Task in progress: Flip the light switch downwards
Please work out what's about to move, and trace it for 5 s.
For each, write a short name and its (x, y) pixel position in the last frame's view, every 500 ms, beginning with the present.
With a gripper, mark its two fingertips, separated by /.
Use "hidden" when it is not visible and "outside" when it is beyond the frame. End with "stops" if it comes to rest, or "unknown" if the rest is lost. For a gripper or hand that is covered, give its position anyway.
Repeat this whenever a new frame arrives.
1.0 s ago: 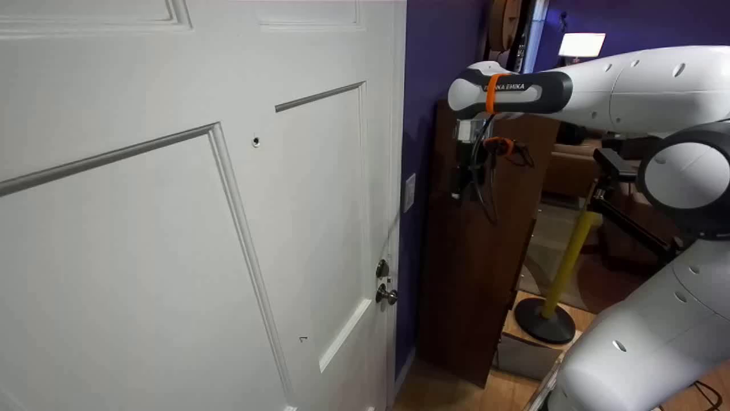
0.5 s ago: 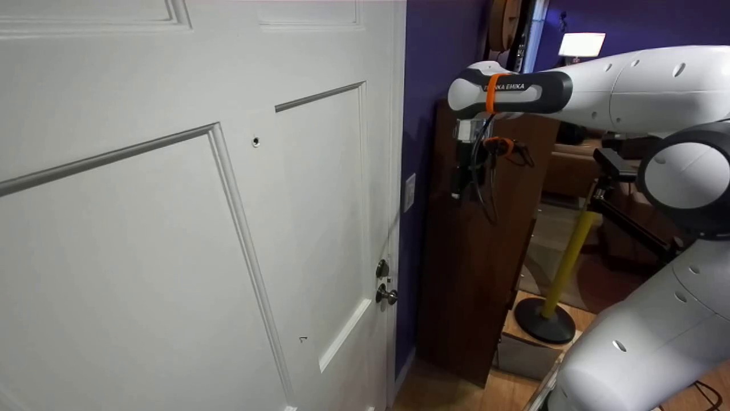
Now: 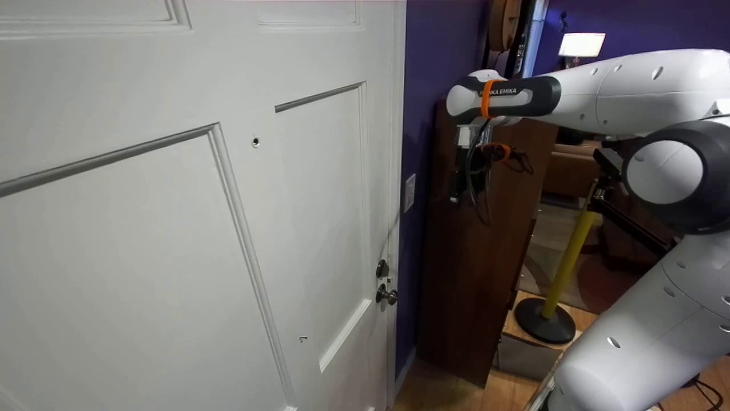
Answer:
gripper: (473, 206)/(456, 210) (453, 216)/(434, 214) (448, 218)/(428, 211) (449, 227)/(431, 219) (448, 226)/(429, 216) (443, 222)/(426, 208) (434, 217)/(425, 207) (429, 209)/(427, 207) (421, 201)/(421, 201) (417, 201)/(417, 201) (412, 201)/(412, 201)

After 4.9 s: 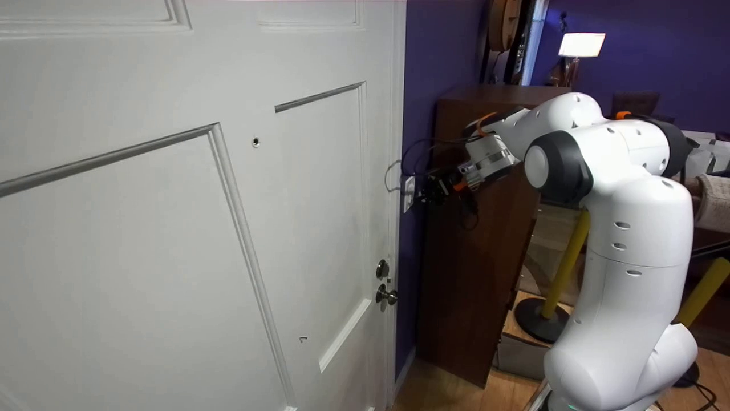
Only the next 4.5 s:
gripper: (414, 202)/(414, 201) (412, 201)/(411, 201) (411, 201)/(411, 201) (411, 201)/(410, 201) (407, 204)/(407, 204) (409, 201)/(409, 201) (419, 195)/(418, 195) (429, 195)/(424, 190) (446, 192)/(430, 181) (462, 182)/(442, 171)

